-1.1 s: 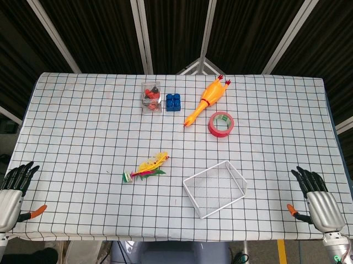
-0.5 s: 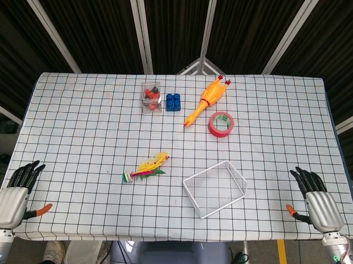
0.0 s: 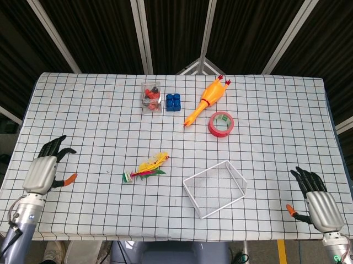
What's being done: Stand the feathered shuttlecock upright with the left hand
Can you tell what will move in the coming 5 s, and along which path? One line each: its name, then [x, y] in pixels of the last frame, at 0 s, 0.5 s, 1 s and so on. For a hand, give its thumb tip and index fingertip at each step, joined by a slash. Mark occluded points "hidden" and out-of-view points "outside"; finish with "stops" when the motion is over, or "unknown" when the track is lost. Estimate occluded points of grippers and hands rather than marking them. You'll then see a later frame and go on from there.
feathered shuttlecock: [147, 168] [147, 168] [147, 168] [147, 168] [147, 168] [147, 166] [144, 162] [120, 158] [117, 162] [115, 163] [113, 163]
left robot hand: [77, 174]/[76, 152] [124, 164]/[125, 148] [148, 164]/[149, 154] [154, 169]/[153, 158] [156, 168]/[155, 160] [154, 167]/[153, 160] [143, 163]/[143, 160] [116, 158]/[117, 156] [114, 162]/[114, 158] [113, 169]/[109, 151] [109, 175]/[99, 137]

